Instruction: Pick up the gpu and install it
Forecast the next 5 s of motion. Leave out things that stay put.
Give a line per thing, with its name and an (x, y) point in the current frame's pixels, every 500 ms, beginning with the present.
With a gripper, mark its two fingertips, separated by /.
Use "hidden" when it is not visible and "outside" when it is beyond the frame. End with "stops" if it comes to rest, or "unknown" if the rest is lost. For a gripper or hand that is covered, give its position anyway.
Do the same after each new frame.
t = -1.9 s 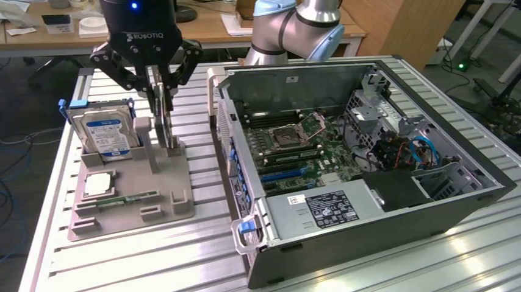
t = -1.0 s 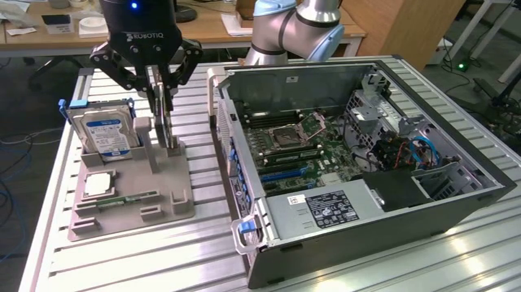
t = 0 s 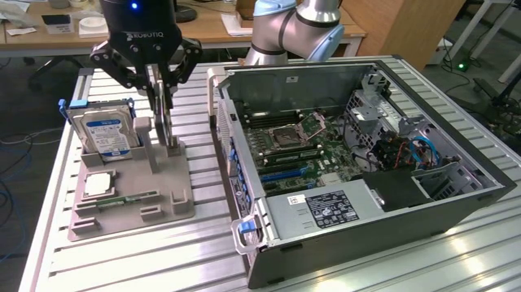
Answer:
graphics card: (162, 109) (161, 108) (161, 106) (160, 102) (159, 98) (158, 93) (157, 89) (156, 85) (156, 85) (158, 85) (161, 84)
gripper: (168, 107)/(156, 108) (168, 105)/(156, 106) (168, 103)/(155, 104) (167, 99)/(155, 100) (166, 94)/(154, 95) (165, 89)/(152, 90) (165, 85)/(152, 86) (165, 84)/(151, 85) (165, 84)/(151, 85) (165, 84)/(152, 85) (169, 84)/(156, 85)

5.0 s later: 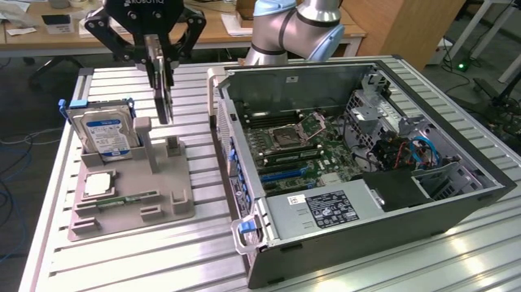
graphics card: (161, 84) (165, 84) (169, 84) (173, 84) (177, 84) (181, 83) (185, 83) (189, 83) (192, 82) (196, 82) (199, 82)
gripper: (169, 84)/(156, 85) (173, 84)/(161, 85) (177, 83)/(164, 84) (180, 83)/(168, 84) (184, 83)/(171, 84) (187, 83)/(175, 84) (190, 82)/(178, 83) (194, 82)/(181, 83) (197, 82)/(185, 83) (201, 82)/(188, 83) (204, 81)/(192, 82)

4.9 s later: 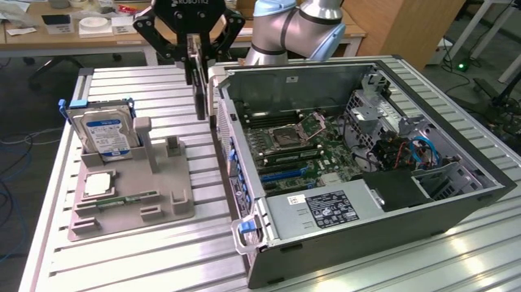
graphics card: (199, 82) (202, 81) (206, 81) (209, 81) (212, 81) (215, 80) (219, 80) (222, 80) (225, 80) (229, 79) (232, 79)
gripper: (203, 81)/(191, 82) (206, 81)/(194, 82) (209, 81)/(197, 82) (212, 81)/(201, 82) (215, 80)/(204, 81) (218, 80)/(206, 81) (221, 80)/(209, 81) (224, 80)/(212, 81) (227, 79)/(216, 80) (230, 79)/(219, 80) (233, 79)/(222, 80)

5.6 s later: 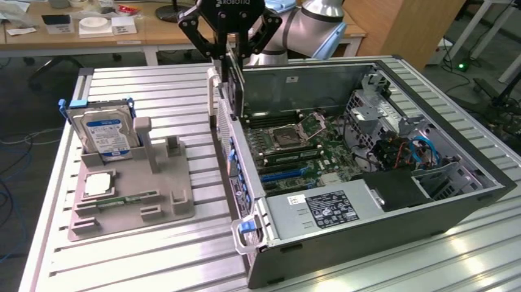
graphics card: (235, 79) (238, 79) (241, 79) (244, 79) (246, 79) (249, 79) (252, 79) (254, 79) (256, 79) (259, 79) (261, 78)
gripper: (236, 79)/(225, 80) (239, 79)/(227, 79) (242, 78)/(230, 79) (244, 78)/(233, 79) (247, 78)/(236, 79) (249, 78)/(238, 79) (251, 78)/(240, 79) (253, 77)/(242, 78) (255, 77)/(245, 78) (258, 77)/(247, 78) (260, 77)/(249, 78)

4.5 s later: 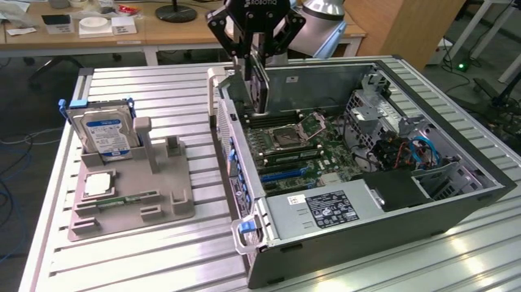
graphics card: (259, 79) (261, 78) (264, 78) (266, 78) (269, 78) (271, 78) (273, 78) (275, 78) (277, 77) (279, 77) (282, 77)
gripper: (258, 77)/(247, 78) (260, 77)/(249, 78) (262, 77)/(252, 78) (265, 77)/(254, 77) (267, 76)/(256, 77) (269, 76)/(259, 77) (272, 76)/(261, 77) (274, 76)/(263, 77) (276, 76)/(266, 77) (278, 76)/(268, 76) (280, 75)/(270, 76)

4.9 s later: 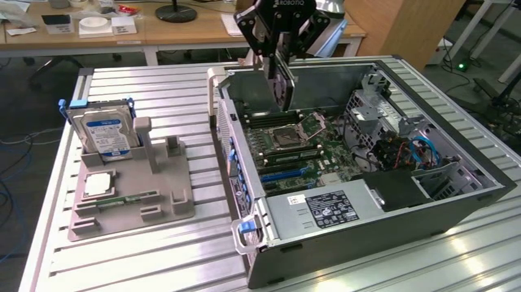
graphics card: (282, 77) (285, 77) (288, 77) (291, 77) (294, 77) (296, 76) (299, 76) (302, 76) (304, 76) (307, 76) (309, 76)
gripper: (280, 75)/(270, 76) (282, 75)/(272, 76) (285, 75)/(275, 76) (287, 75)/(277, 76) (290, 75)/(280, 75) (293, 74)/(283, 75) (295, 74)/(285, 75) (298, 74)/(288, 75) (301, 74)/(291, 75) (303, 74)/(293, 75) (305, 73)/(295, 74)

